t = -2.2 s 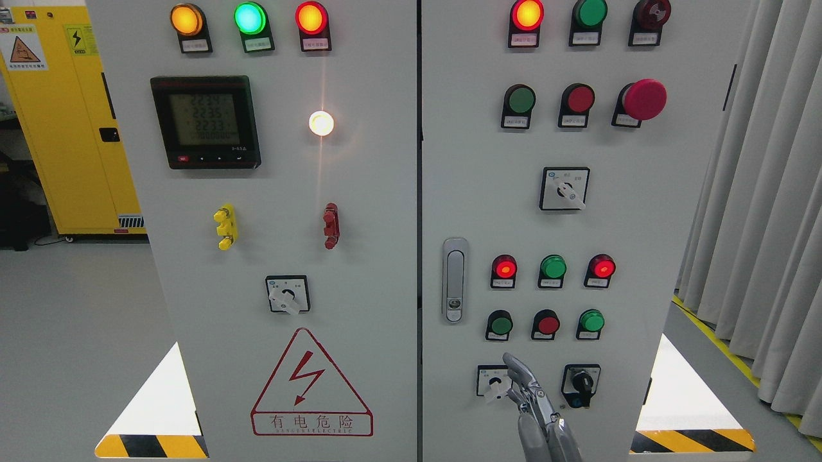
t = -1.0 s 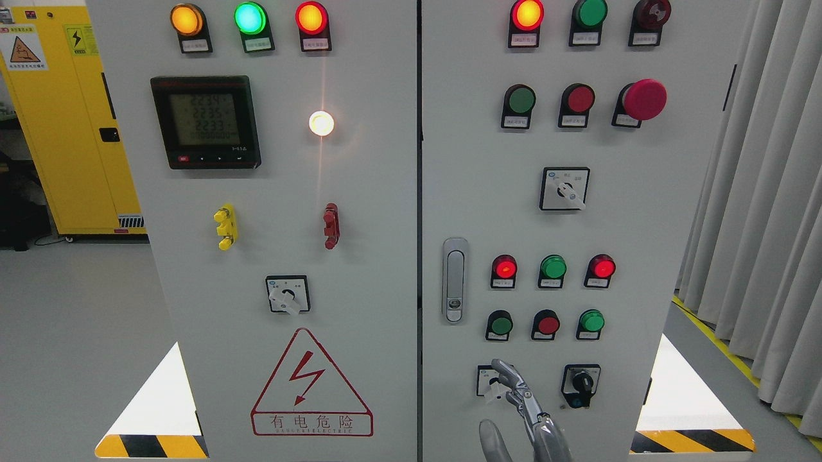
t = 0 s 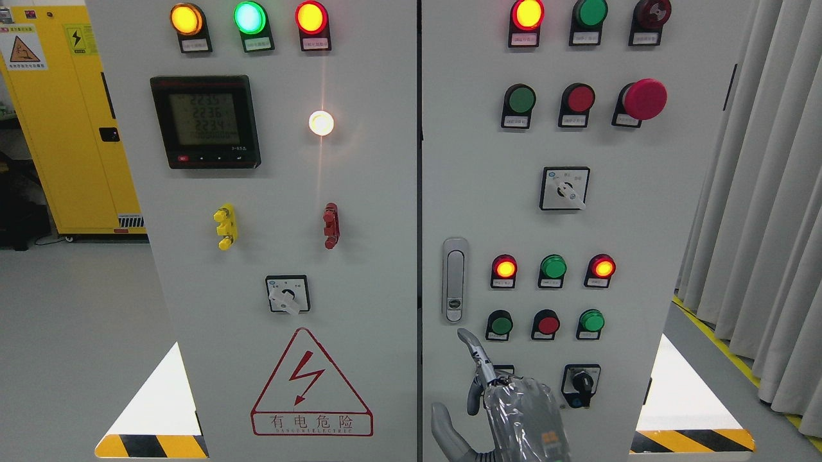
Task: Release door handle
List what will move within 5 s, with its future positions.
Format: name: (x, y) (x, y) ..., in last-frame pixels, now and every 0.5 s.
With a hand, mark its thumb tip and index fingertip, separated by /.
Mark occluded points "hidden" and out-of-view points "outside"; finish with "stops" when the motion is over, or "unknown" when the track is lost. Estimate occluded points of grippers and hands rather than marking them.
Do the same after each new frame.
right robot hand: (437, 403)/(460, 330) (436, 381)/(454, 315) (436, 372)/(453, 308) (433, 368)/(450, 305) (434, 361)/(451, 301) (434, 358)/(451, 299) (432, 361)/(451, 301) (432, 363)/(451, 302) (432, 365)/(451, 302) stops

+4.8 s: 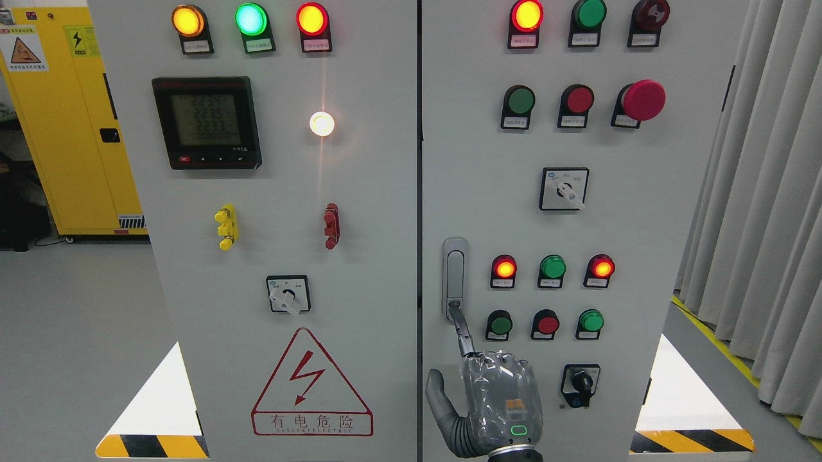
right robot hand: (434, 370)/(452, 303) (434, 375)/(451, 313) (435, 375)/(453, 313) (434, 368)/(456, 321) (430, 361)/(457, 339) (427, 352)/(460, 354) (430, 334)/(475, 353) (438, 310)/(483, 333) (442, 298)/(483, 320) stops

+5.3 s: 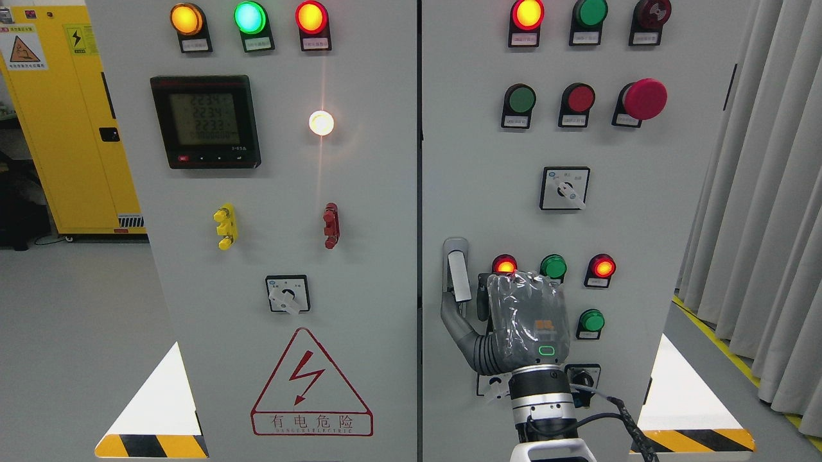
silver door handle lever: (459, 276) (459, 276) (460, 276) (463, 275) (465, 274) (467, 273) (469, 272) (471, 269) stops
right robot hand: (448, 293)/(483, 318) (450, 293)/(484, 320) (451, 294)/(485, 322) (456, 292)/(488, 323) (460, 291)/(490, 323) (463, 290)/(491, 323) (468, 287)/(495, 320) (472, 283)/(499, 315) (475, 280)/(501, 312) stops

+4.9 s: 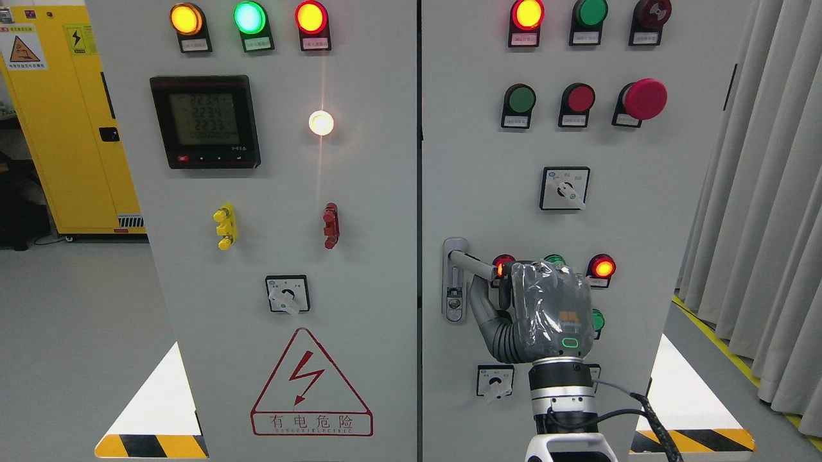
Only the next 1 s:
right robot hand: (478, 276)/(503, 308) (479, 278)/(506, 310) (491, 300)/(511, 326)

